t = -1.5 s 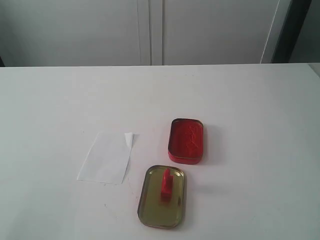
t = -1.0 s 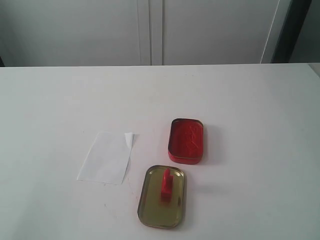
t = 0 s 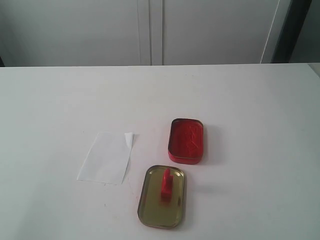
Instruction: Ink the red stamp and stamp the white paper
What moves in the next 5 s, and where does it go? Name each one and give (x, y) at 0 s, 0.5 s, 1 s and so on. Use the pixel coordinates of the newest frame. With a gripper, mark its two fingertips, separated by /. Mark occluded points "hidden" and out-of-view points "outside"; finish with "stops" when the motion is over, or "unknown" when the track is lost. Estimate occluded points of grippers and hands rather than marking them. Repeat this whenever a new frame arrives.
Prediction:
robot's left gripper: outside outside outside outside (52, 167)/(54, 167) (134, 162)/(136, 163) (163, 165)/(165, 165) (171, 168)/(173, 168) (161, 171)/(179, 173) (158, 180)/(180, 184) (158, 183)/(179, 187)

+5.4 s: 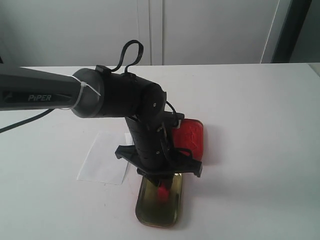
red stamp: (163, 185) (162, 182) (166, 155) (172, 139) (178, 134) (180, 140) (180, 141) (180, 142) (180, 143) (184, 136) (184, 133)
red ink pad tin: (186, 141) (186, 141) (186, 141) (186, 141) (186, 141) (186, 141) (186, 141) (186, 141) (186, 141) (190, 135) (191, 133)
robot's left gripper: (161, 185)/(175, 188) (164, 182)/(174, 184) (167, 151)/(177, 155) (170, 116)/(179, 119) (184, 132)/(193, 136) (185, 137)/(193, 142) (184, 143)/(192, 148) (184, 145)/(192, 149) (185, 143)/(193, 148) (190, 137)/(198, 141) (189, 132)/(196, 137)

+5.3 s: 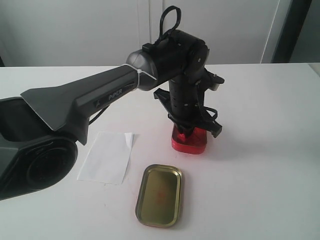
red stamp: (183, 133) (182, 133) (182, 133) (165, 124) (147, 115) (122, 123) (98, 140) (100, 148) (101, 148) (104, 150) (107, 151)
red ink pad tin: (190, 132) (189, 138) stops
robot's left gripper: (188, 132)/(196, 136) (188, 132)/(195, 136) (187, 131)/(195, 135) (175, 109)/(183, 112) (154, 111)/(162, 114) (117, 116)/(125, 119) (97, 137)/(105, 140) (100, 146)/(108, 148) (102, 145)/(110, 148) (107, 141)/(115, 143) (108, 147)/(116, 149)

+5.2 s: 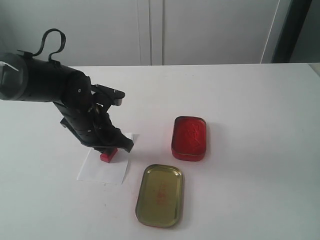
red stamp: (107, 152) (110, 151) (110, 151) (110, 151) (110, 151) (110, 151) (110, 151) (106, 155) (106, 146) (106, 146) (114, 149)
robot's left gripper: (109, 150)/(117, 153) (110, 154)/(118, 156) (111, 154)/(118, 157) (111, 154)/(118, 157) (111, 154)/(119, 157) (111, 155)/(119, 157) (111, 153)/(118, 156) (106, 154)/(114, 157) (107, 143)/(115, 146) (107, 142)/(115, 145) (114, 149)/(122, 151)

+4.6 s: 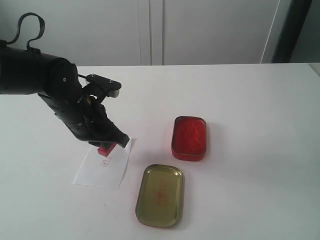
red stamp: (106, 146) (118, 149) (139, 142) (151, 117) (154, 126) (155, 134) (155, 137) (153, 137) (151, 137) stops
robot's left gripper: (107, 144)/(115, 146) (118, 157)/(126, 159) (140, 142)/(148, 142) (156, 117)/(162, 115) (157, 131)/(163, 128) (157, 139)/(163, 136) (158, 139)/(163, 136) (154, 141)/(166, 134) (145, 138)/(157, 131) (136, 130)/(148, 125) (131, 132)/(132, 132)

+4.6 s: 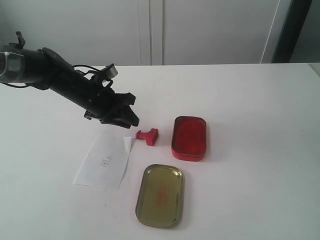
robot's left gripper: (135, 128)/(143, 125) (127, 134)/(129, 134) (88, 129)/(90, 129) (46, 145)/(48, 145) (37, 145)/(39, 145) (37, 144)/(39, 145) (38, 143)/(40, 143) (27, 136)/(29, 136) (12, 113)/(15, 113) outside outside

